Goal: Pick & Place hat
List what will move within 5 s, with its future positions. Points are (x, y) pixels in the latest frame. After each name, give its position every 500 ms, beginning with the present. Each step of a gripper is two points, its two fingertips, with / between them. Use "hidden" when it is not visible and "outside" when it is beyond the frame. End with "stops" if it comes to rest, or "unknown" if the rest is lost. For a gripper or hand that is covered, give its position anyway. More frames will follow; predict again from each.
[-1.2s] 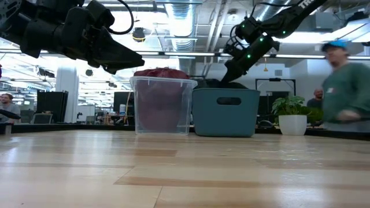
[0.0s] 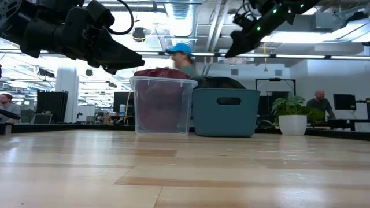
robot's left gripper: (144, 62)/(141, 58) (144, 61)/(142, 56) (145, 56)/(143, 50) (141, 38)/(137, 29) (141, 38)/(138, 27) outside (88, 13)/(76, 3) (95, 36)/(86, 28) (95, 35)/(86, 26) stops
robot's right gripper: (226, 55)/(230, 55) (229, 35)/(231, 38) (232, 29)/(232, 33) (253, 29)/(250, 35) (291, 40)/(285, 46) (308, 44)/(299, 51) (311, 45)/(302, 51) (311, 52)/(301, 58) stops

